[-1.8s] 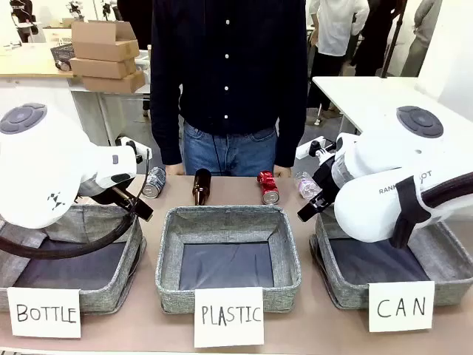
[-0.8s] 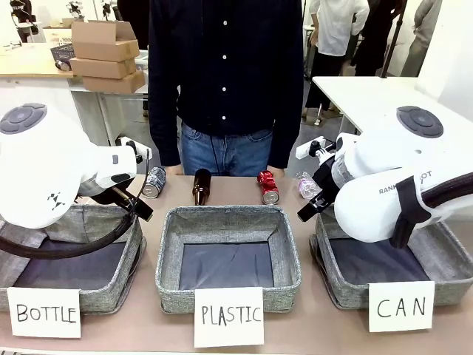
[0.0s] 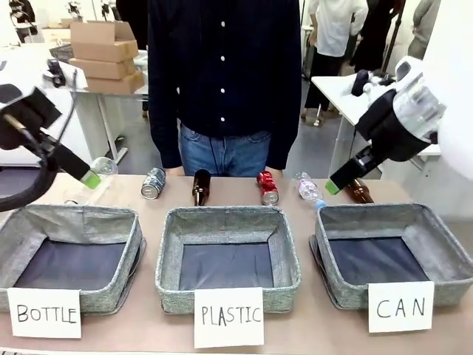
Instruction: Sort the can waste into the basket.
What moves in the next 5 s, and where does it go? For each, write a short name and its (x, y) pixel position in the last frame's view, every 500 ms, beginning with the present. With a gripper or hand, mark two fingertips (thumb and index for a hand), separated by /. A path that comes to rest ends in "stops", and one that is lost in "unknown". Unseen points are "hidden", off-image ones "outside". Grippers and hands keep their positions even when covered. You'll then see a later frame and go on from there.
small plastic water bottle with blue cap: (310, 190) (310, 190) (310, 190) (310, 190) (304, 161) (266, 51) (238, 10) (229, 133) (239, 262) (244, 266) (243, 266)
hand on the left: (183, 178)/(177, 186) (184, 177)/(179, 186) (184, 177)/(179, 186) (184, 177)/(179, 186) (183, 177)/(178, 185) (182, 177)/(177, 185) (181, 176)/(176, 184) (177, 174)/(172, 182) (171, 171)/(166, 178) outside outside
hand on the right: (268, 178)/(273, 186) (268, 178)/(273, 186) (286, 173)/(297, 180) (305, 167)/(320, 174) (292, 159)/(313, 162) (256, 57)/(272, 46) (233, 13)/(243, 1) (227, 122)/(234, 127) (239, 193)/(245, 207) (256, 169)/(262, 175) (258, 173)/(263, 178)
robot's left gripper: (93, 182)/(70, 164) (75, 156)/(74, 159) (40, 120)/(63, 155) (21, 116)/(48, 150) (25, 121)/(49, 153) (117, 137)/(101, 146) (133, 165)/(106, 168) (140, 164)/(113, 166) (166, 171)/(141, 172) (167, 175)/(142, 177) (161, 179)/(136, 181)
robot's right gripper: (360, 170)/(331, 188) (382, 180)/(360, 169) (442, 177)/(432, 134) (434, 188)/(420, 149) (438, 188)/(425, 149) stops

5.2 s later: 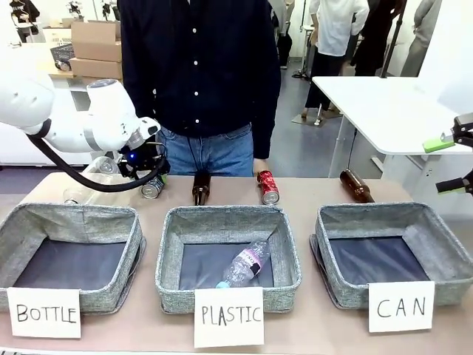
black Pepsi can: (154, 183) (154, 183) (153, 176) (114, 197) (64, 226) (82, 208) (269, 177) (384, 237) (386, 253) (380, 259) (372, 257)
brown glass bottle: (358, 189) (358, 189) (358, 189) (357, 185) (356, 181) (275, 38) hidden hidden hidden hidden hidden
hand on the right: (255, 174)/(260, 179) (256, 173)/(261, 178) (284, 164)/(292, 167) (313, 170)/(328, 171) (341, 181)/(363, 179) (256, 46)/(272, 68) (230, 0)/(238, 0) stops
robot's left gripper: (161, 182)/(142, 183) (161, 186)/(150, 187) (162, 183)/(151, 184) (144, 169)/(134, 171) (78, 228)/(80, 224) (95, 213)/(97, 207) (277, 193)/(277, 175) (394, 250)/(392, 229) (395, 271)/(395, 249) (406, 268)/(404, 234) (381, 259)/(375, 222)
robot's right gripper: (438, 188)/(425, 148) (438, 188)/(425, 148) (438, 188)/(425, 148) (437, 188)/(425, 148) (438, 188)/(425, 148) (452, 175)/(438, 135) outside outside outside stops

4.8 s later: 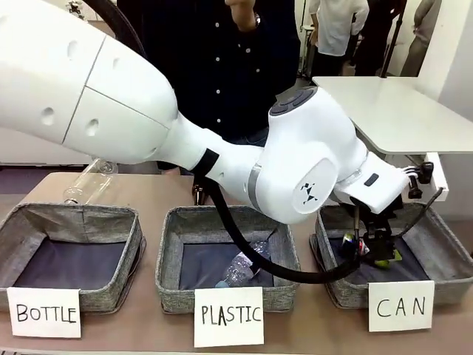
black Pepsi can: (370, 252) (377, 264) stops
brown glass bottle: hidden hidden hidden hidden hidden hidden (125, 116) (74, 259) (79, 264) stops
hand on the left: (178, 177)/(173, 186) outside outside (184, 156)/(182, 165) (195, 49)/(201, 55) (178, 3)/(174, 0) (134, 108)/(113, 103) (86, 242)/(53, 242) (124, 198)/(102, 205) (170, 176)/(165, 184) (156, 173)/(149, 177)
hand on the right: (228, 0)/(236, 0) (228, 0)/(236, 0) (227, 0)/(236, 0) (226, 0)/(235, 0) (225, 0)/(233, 0) (244, 84)/(250, 88) (265, 168)/(270, 173) (267, 167)/(272, 171) (261, 171)/(266, 175) (254, 174)/(259, 178) outside
robot's left gripper: (398, 258)/(394, 218) (324, 268)/(314, 236) (205, 196)/(194, 191) (68, 132)/(76, 157) (14, 96)/(37, 133) (25, 98)/(44, 134) stops
robot's right gripper: outside outside outside (409, 187)/(392, 144) (376, 183)/(356, 135) (379, 184)/(359, 136) (378, 184)/(358, 137) (324, 172)/(288, 157) (319, 170)/(284, 156) (289, 169)/(261, 165) (273, 180)/(247, 179)

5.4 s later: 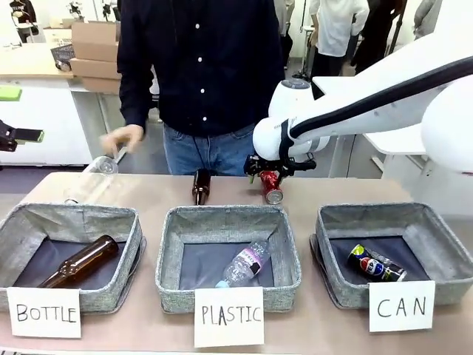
small plastic water bottle with blue cap: (243, 266) (243, 266) (243, 266) (243, 266) (243, 266) (248, 263) (259, 257) stops
red cola can: (271, 186) (274, 186) (274, 186) (272, 186) (273, 182) (287, 172) (327, 165) (391, 192) (389, 208) (378, 255) (379, 274)
large clear plastic bottle: (90, 183) (145, 108) hidden hidden hidden (216, 202) (217, 261) (220, 259) stops
hand on the left: (116, 156)/(104, 147) (171, 110)/(151, 119) (193, 64)/(174, 76) (193, 18)/(182, 22) (199, 78)/(186, 95) (207, 181)/(191, 214) (208, 213)/(195, 236) (187, 140)/(184, 149) (173, 177)/(168, 185) (170, 177)/(164, 185) (188, 172)/(176, 182)
hand on the right: outside outside outside outside outside outside (269, 175)/(275, 178) (263, 177)/(269, 181) (255, 175)/(261, 179) (254, 175)/(260, 178) (260, 175)/(266, 178)
robot's right gripper: (279, 180)/(252, 178) (283, 189)/(257, 187) (283, 190)/(257, 189) (274, 189)/(266, 188) (277, 188)/(268, 187) (276, 180)/(276, 180) (321, 174)/(321, 174) (383, 212)/(383, 212) (400, 211)/(371, 212) (403, 209)/(370, 211) (393, 195)/(359, 188)

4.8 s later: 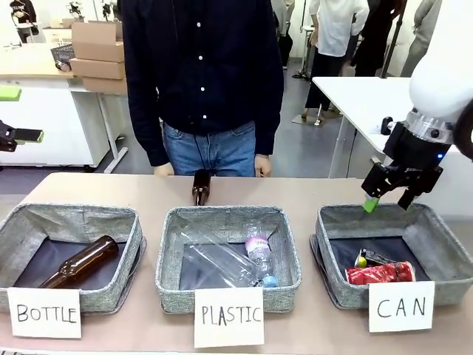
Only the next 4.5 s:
brown glass bottle: (201, 188) (201, 188) (207, 167) hidden hidden (90, 178) (55, 245) (53, 263) stops
hand on the left: (173, 176)/(167, 184) (210, 166)/(188, 180) (219, 166)/(200, 179) (209, 62)/(196, 67) (181, 44)/(164, 44) (127, 153)/(90, 154) (78, 241)/(34, 245) (92, 183)/(58, 191) (174, 177)/(169, 186) (163, 178)/(157, 186)
hand on the right: (257, 175)/(263, 177) (265, 175)/(271, 179) (269, 176)/(275, 180) (268, 176)/(274, 181) (267, 176)/(273, 181) (268, 175)/(274, 179) (268, 175)/(274, 177) (266, 175)/(272, 178) (256, 175)/(262, 179) (253, 175)/(259, 180)
robot's right gripper: (403, 206)/(369, 208) (381, 158)/(360, 129) (373, 145)/(357, 107) (375, 148)/(358, 113) stops

